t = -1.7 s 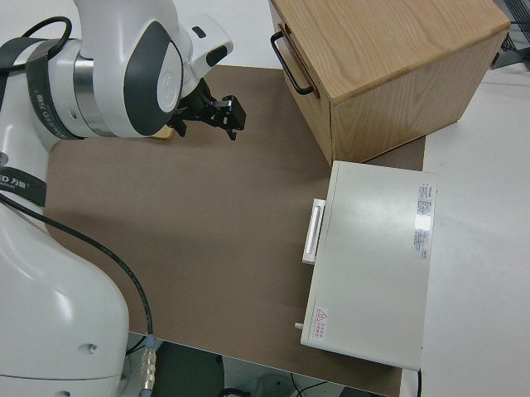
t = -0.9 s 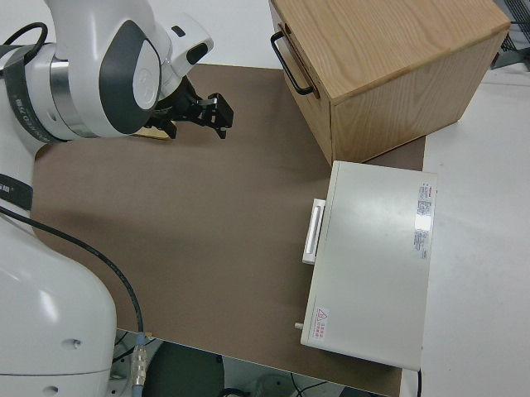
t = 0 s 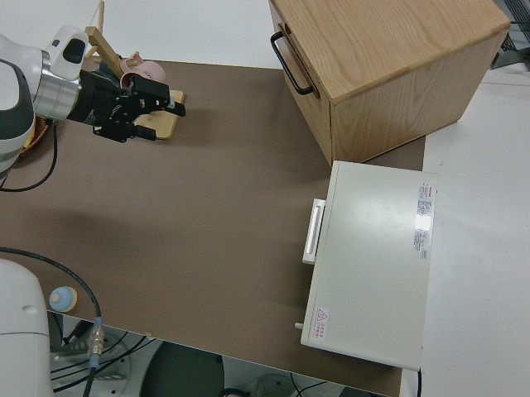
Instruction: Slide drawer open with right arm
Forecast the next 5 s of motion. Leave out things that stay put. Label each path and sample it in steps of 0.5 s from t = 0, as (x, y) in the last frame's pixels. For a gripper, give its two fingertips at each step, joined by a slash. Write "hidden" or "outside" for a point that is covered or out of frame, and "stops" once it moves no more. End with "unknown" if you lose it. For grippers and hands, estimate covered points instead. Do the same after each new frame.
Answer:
black two-finger gripper: (184, 112)/(155, 136) (181, 106)/(164, 131) (179, 99)/(174, 126) (178, 94)/(183, 122) (184, 91)/(191, 118) (190, 88)/(199, 115) (198, 85)/(208, 111) (210, 82)/(218, 107) (221, 77)/(230, 102) (234, 66)/(242, 93) (249, 61)/(258, 88)

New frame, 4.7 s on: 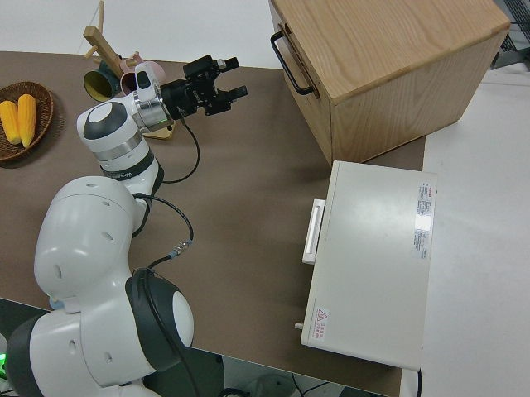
wooden drawer with black handle: (356, 40) (356, 40) (356, 40) (356, 40) (356, 40) (356, 40) (338, 47) (315, 57) (291, 68) (271, 77) (253, 84)
small green carton: hidden hidden hidden hidden hidden hidden (320, 77) (302, 85) (277, 95) (257, 104) (239, 112)
black two-finger gripper: (238, 63)/(247, 90) (255, 59)/(264, 87) (273, 56)/(281, 83) (286, 55)/(292, 79) (288, 58)/(293, 74) (290, 61)/(293, 68) (271, 70)/(274, 76) (247, 80)/(250, 87) (222, 91)/(225, 97) (201, 100)/(204, 107) (183, 109)/(185, 116)

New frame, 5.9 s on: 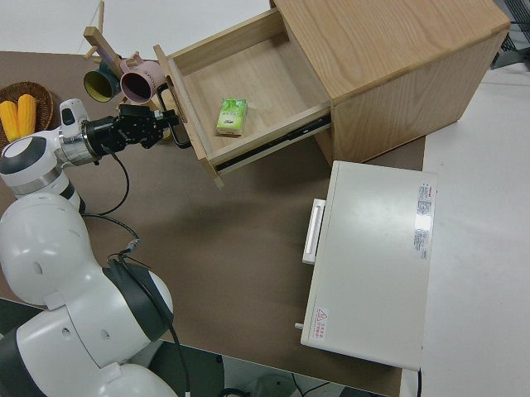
black two-finger gripper: (176, 114)/(178, 121) (151, 105)/(167, 127) (140, 103)/(158, 130) (134, 105)/(151, 132) (131, 110)/(136, 136) (148, 112)/(128, 133) (174, 116)/(131, 129) (193, 135)/(146, 143) (212, 153)/(162, 157) (220, 155)/(170, 157) (225, 154)/(175, 156)

